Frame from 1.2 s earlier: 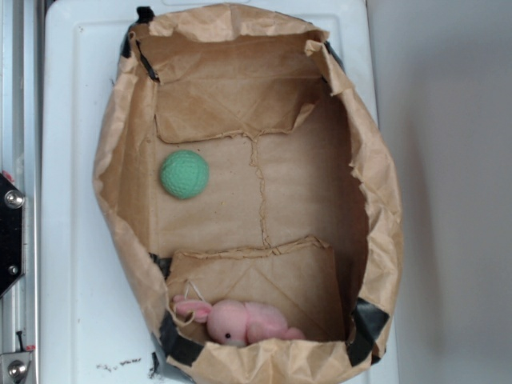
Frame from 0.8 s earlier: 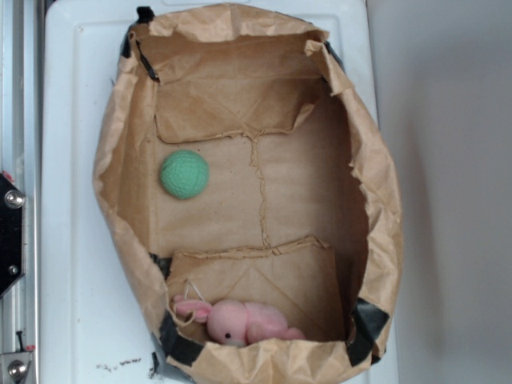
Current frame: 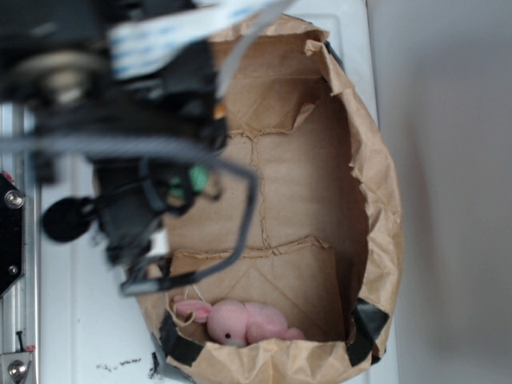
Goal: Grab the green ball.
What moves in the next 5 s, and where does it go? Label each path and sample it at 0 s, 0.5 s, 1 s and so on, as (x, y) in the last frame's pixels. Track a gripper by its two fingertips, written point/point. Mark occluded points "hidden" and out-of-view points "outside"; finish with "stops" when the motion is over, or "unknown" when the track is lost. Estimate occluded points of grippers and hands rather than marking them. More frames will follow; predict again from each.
green ball: (184, 174) (184, 174) (184, 174) (184, 174) (184, 174) (184, 174) (184, 174) (184, 174) (184, 174) hidden (206, 187)
black robot gripper: (154, 234)/(158, 78) (200, 205)/(205, 66) (178, 209)/(183, 74) (156, 212)/(161, 82) (158, 210)/(162, 82) (182, 206)/(182, 84) (216, 201)/(214, 97) (199, 206)/(198, 114) (176, 217)/(177, 131) (166, 227)/(171, 141) (171, 231)/(177, 144)

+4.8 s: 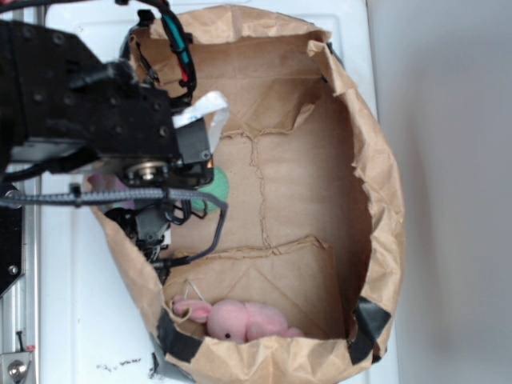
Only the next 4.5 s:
green ball: (205, 188) (207, 187) hidden hidden hidden hidden hidden hidden hidden (239, 188)
black robot gripper: (160, 231)/(168, 144) (188, 230)/(191, 144) (201, 230)/(202, 142) (207, 230)/(210, 145) (220, 232)/(221, 152) (233, 222)/(230, 154) (232, 210)/(230, 165) (234, 211)/(232, 164) (247, 215)/(244, 160) (258, 219)/(254, 157)

